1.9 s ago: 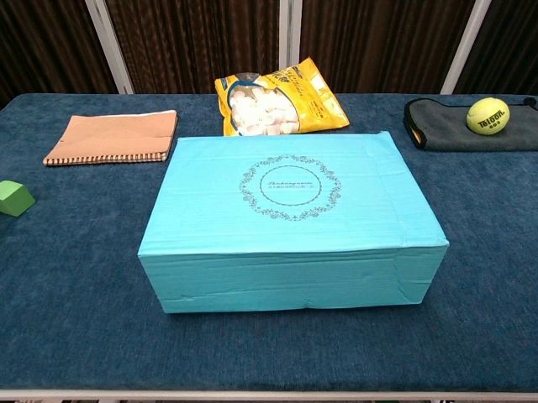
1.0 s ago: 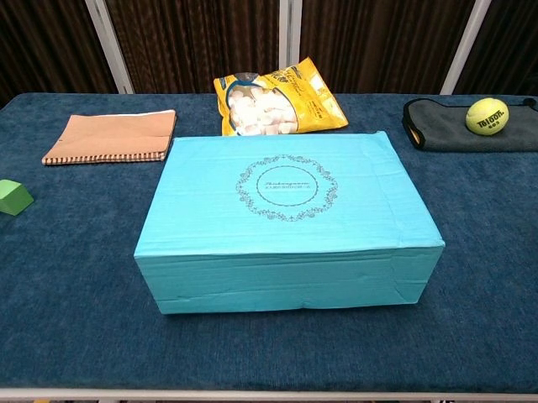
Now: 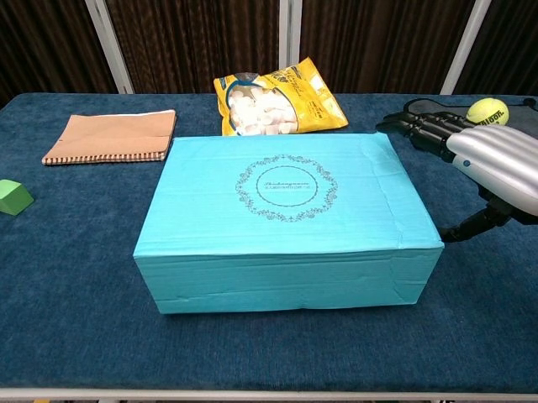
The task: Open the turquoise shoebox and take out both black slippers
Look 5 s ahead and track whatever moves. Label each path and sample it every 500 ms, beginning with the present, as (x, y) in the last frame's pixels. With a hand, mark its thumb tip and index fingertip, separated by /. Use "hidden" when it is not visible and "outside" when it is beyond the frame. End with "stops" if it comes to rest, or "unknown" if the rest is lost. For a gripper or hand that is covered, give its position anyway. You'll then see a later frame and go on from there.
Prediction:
turquoise shoebox: (288, 222) (269, 224) (261, 225) (261, 225) (255, 224) (253, 216) (270, 167) (293, 144) (297, 141) (296, 158) (296, 158)
black slipper: hidden hidden hidden hidden hidden hidden (280, 206) (283, 200) (294, 186) stops
five-fingered robot hand: (430, 235)/(377, 127) (402, 255)/(350, 144) (419, 241)/(370, 132) (409, 236)/(359, 137) (386, 230)/(334, 140) (378, 213)/(344, 162) (387, 155)/(385, 117) (391, 89)/(425, 78) (407, 55)/(441, 33) (425, 21)/(446, 0) (358, 90)/(345, 34)

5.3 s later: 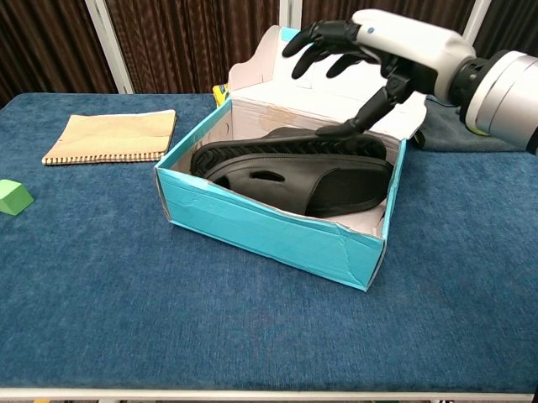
turquoise shoebox: (296, 158) (296, 158) (296, 158) (296, 158) (296, 158) (296, 158) (295, 158) (318, 165) (324, 167) stops
black slipper: (296, 187) (296, 187) (296, 187) (296, 188) (297, 189) (296, 190) (292, 192) (296, 186) (307, 124) (318, 49) (472, 60)
black slipper: (288, 161) (288, 161) (288, 161) (288, 161) (288, 161) (288, 161) (287, 162) (303, 167) (307, 171) stops
five-fingered robot hand: (318, 132)/(285, 54) (315, 168)/(275, 99) (313, 186)/(277, 125) (309, 196)/(277, 143) (303, 203)/(277, 157) (302, 207)/(279, 161) (290, 207)/(272, 163) (287, 194)/(274, 152) (299, 131)/(289, 83) (314, 56)/(307, 0) (476, 64)/(479, 8)

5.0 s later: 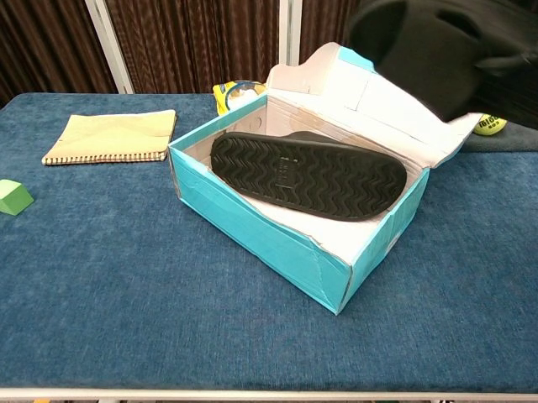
turquoise shoebox: (324, 167) (324, 167) (324, 167) (322, 167) (313, 163) (294, 156) stops
black slipper: (472, 60) (536, 130) (536, 170) (536, 189) (530, 174) (496, 174) (489, 181) stops
black slipper: (308, 175) (308, 175) (308, 175) (307, 174) (299, 171) (282, 165) stops
five-fingered robot hand: (476, 64)/(479, 8) (536, 134)/(536, 71) (536, 178)/(536, 115) (536, 195)/(536, 136) (531, 176)/(532, 125) (506, 179)/(508, 131) (520, 163)/(515, 79) (443, 127)/(426, 29) (315, 149)/(295, 60) (265, 158)/(244, 87) (255, 160)/(236, 108)

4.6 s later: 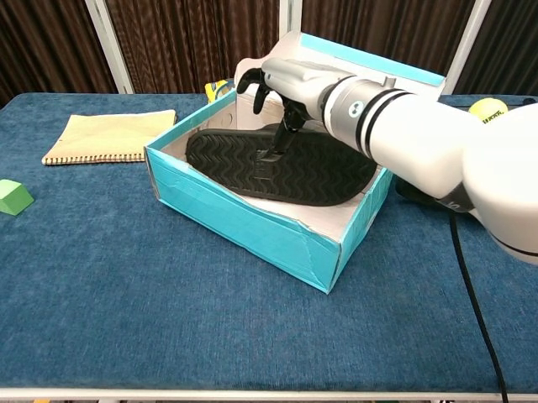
black slipper: (282, 165) (282, 165) (281, 167) (282, 175) (280, 163) (262, 134) (250, 82) (192, 48) (146, 45) (131, 104) (120, 156)
five-fingered robot hand: (260, 159)/(239, 92) (254, 160)/(235, 113) (240, 171)/(223, 131) (243, 171)/(226, 144) (242, 166)/(230, 137) (227, 133)/(214, 97) (214, 77)/(201, 34) (161, 49)/(148, 13) (120, 50)/(100, 18) (117, 104)/(71, 62) (143, 125)/(66, 64)

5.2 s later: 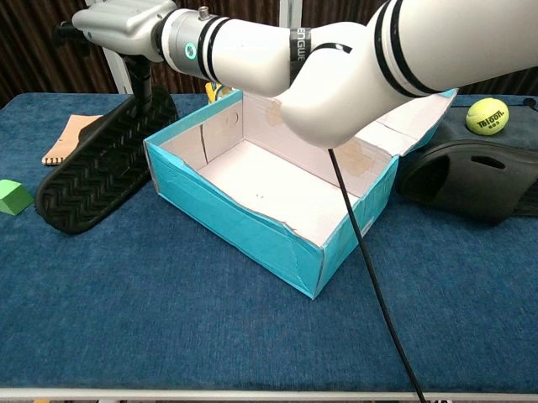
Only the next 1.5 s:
black slipper: (107, 160) (94, 154) stops
five-fingered robot hand: (141, 113)/(55, 41) (199, 77)/(139, 0) (482, 49)/(479, 0) outside

